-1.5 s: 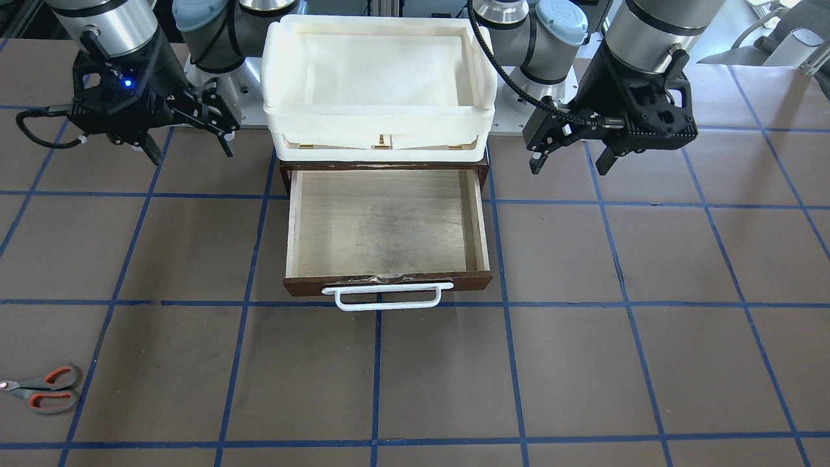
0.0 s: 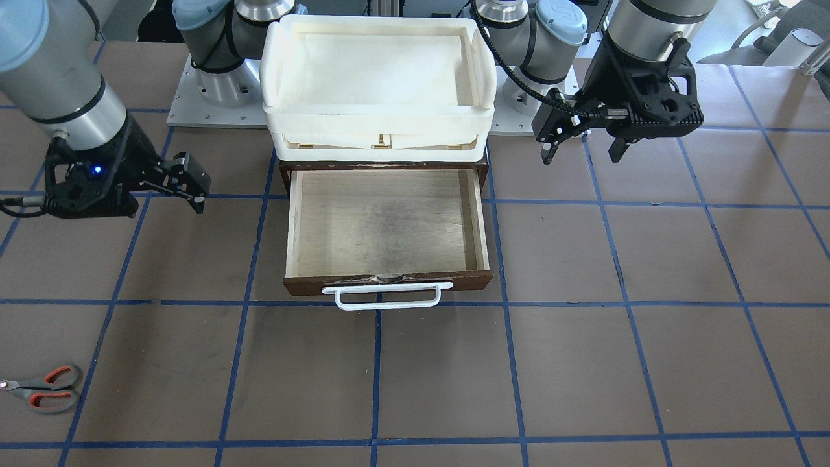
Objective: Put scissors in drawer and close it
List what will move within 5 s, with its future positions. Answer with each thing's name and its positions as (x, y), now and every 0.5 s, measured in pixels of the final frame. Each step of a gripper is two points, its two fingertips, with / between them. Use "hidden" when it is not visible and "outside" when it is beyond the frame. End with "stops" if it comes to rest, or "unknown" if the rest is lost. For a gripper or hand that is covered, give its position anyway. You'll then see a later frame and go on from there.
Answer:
left gripper: (132, 215)/(201, 213) (79, 271)/(136, 262) (25, 327)/(71, 312) (2, 367)/(40, 341) (5, 395)/(38, 352) (8, 412)/(38, 360) (11, 412)/(39, 360) (13, 409)/(39, 363) (16, 404)/(37, 367) (16, 398)/(32, 374) (15, 385)/(28, 368)

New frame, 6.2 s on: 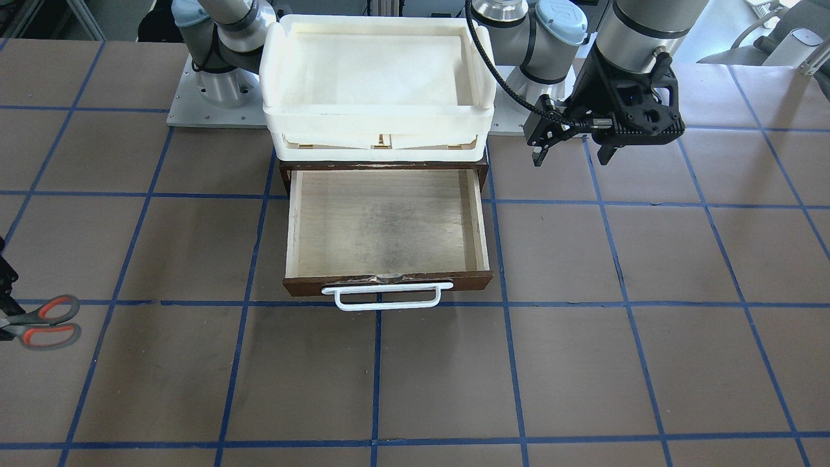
scissors with orange-grey handles: (18, 322) (118, 276) (217, 230) (306, 201) (364, 220) (387, 230) (389, 234) (390, 238) stops
left gripper: (10, 335)/(23, 314) (107, 289)/(118, 272) (204, 243)/(214, 230) (293, 214)/(301, 203) (360, 233)/(365, 222) (386, 242)/(389, 232) (387, 246)/(390, 235) (387, 249)/(390, 239) (383, 250)/(386, 239) (361, 247)/(370, 232) (293, 235)/(326, 208)
right gripper: (537, 165)/(603, 163) (538, 166)/(604, 164) (540, 168)/(605, 165) (541, 169)/(606, 166) (541, 169)/(606, 166) (541, 169)/(606, 166) (541, 169)/(606, 167) (541, 170)/(607, 167) (541, 171)/(607, 168) (541, 179)/(608, 176) (542, 205)/(610, 204)

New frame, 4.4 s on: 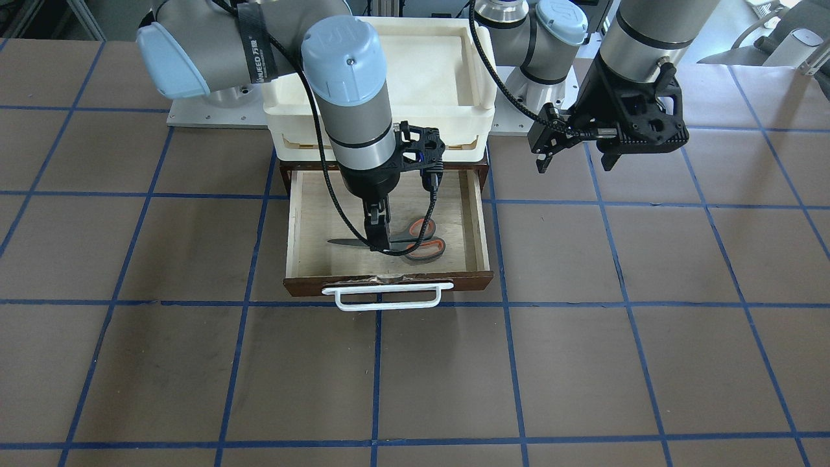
left gripper: (377, 250)/(380, 237) (309, 238)/(336, 214) (240, 225)/(293, 190) (197, 201)/(268, 168) (176, 174)/(254, 154) (152, 158)/(234, 149) (154, 158)/(235, 151) (156, 157)/(237, 151) stops
right gripper: (541, 173)/(607, 170) (542, 199)/(610, 198) (543, 225)/(612, 226) (529, 249)/(601, 250) (493, 276)/(566, 279) (446, 310)/(517, 315) (423, 330)/(490, 332) (412, 340)/(474, 341) (416, 336)/(471, 337) (418, 331)/(469, 331) (420, 323)/(469, 323)

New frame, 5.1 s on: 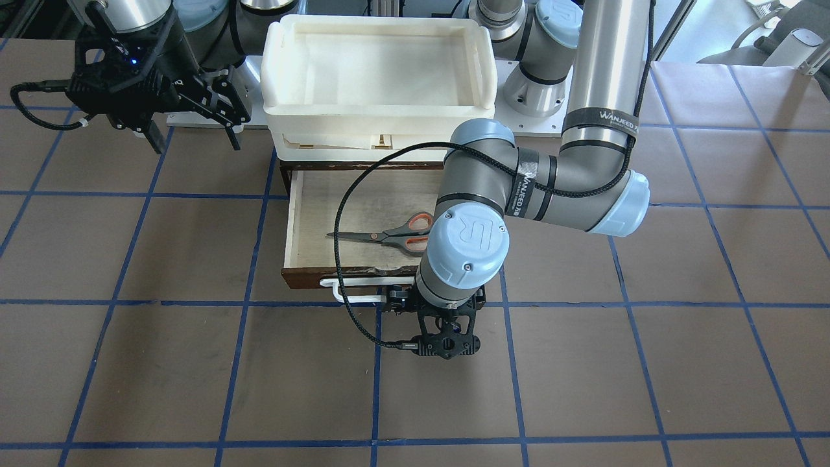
scissors with orange-grey handles: (389, 235) (389, 233) (388, 231) (388, 228) (388, 227) (388, 225) (388, 223) (388, 219) (388, 214) (388, 209) (388, 203)
wooden drawer with white handle: (385, 226) (385, 224) (385, 221) (385, 219) (385, 218) (385, 217) (385, 215) (385, 211) (385, 206) (385, 201) (385, 197)
right gripper: (420, 322)/(469, 322) (423, 320)/(472, 320) (426, 317)/(475, 317) (429, 315)/(477, 315) (426, 313)/(474, 313) (423, 310)/(470, 310) (420, 308)/(467, 308) (420, 301)/(466, 301) (419, 295)/(466, 295) (419, 289)/(466, 289) (419, 283)/(466, 283)

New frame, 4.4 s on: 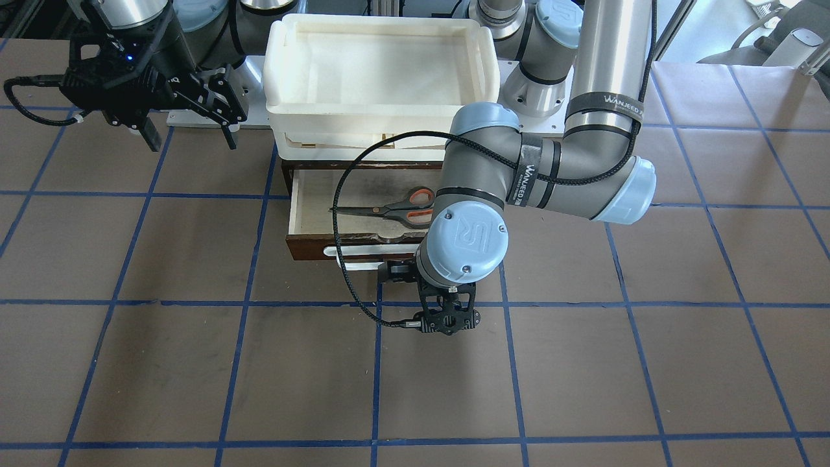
scissors with orange-grey handles: (388, 210) (388, 204) (388, 198) (388, 191) (388, 184) (388, 177) (388, 173) hidden hidden hidden hidden
wooden drawer with white handle: (385, 202) (385, 198) (385, 193) (385, 188) (385, 182) (385, 176) (385, 171) (385, 168) stops
right gripper: (419, 291)/(466, 291) (419, 284)/(466, 284) (419, 278)/(466, 278) (419, 272)/(465, 272) (418, 264)/(464, 264) (417, 255)/(464, 255) (416, 250)/(463, 250) (415, 245)/(460, 245) (413, 239)/(458, 239) (416, 239)/(461, 239) (423, 245)/(470, 245)

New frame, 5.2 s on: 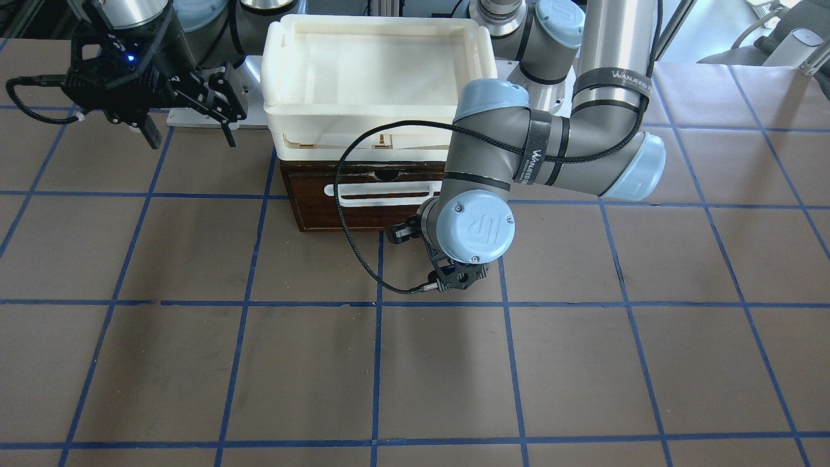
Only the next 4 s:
right gripper: (425, 248)/(473, 248) (450, 244)/(507, 244) (476, 239)/(541, 239) (507, 233)/(579, 233) (556, 222)/(630, 221) (582, 219)/(655, 219) (583, 217)/(654, 217) (577, 206)/(647, 206) (570, 196)/(639, 195)

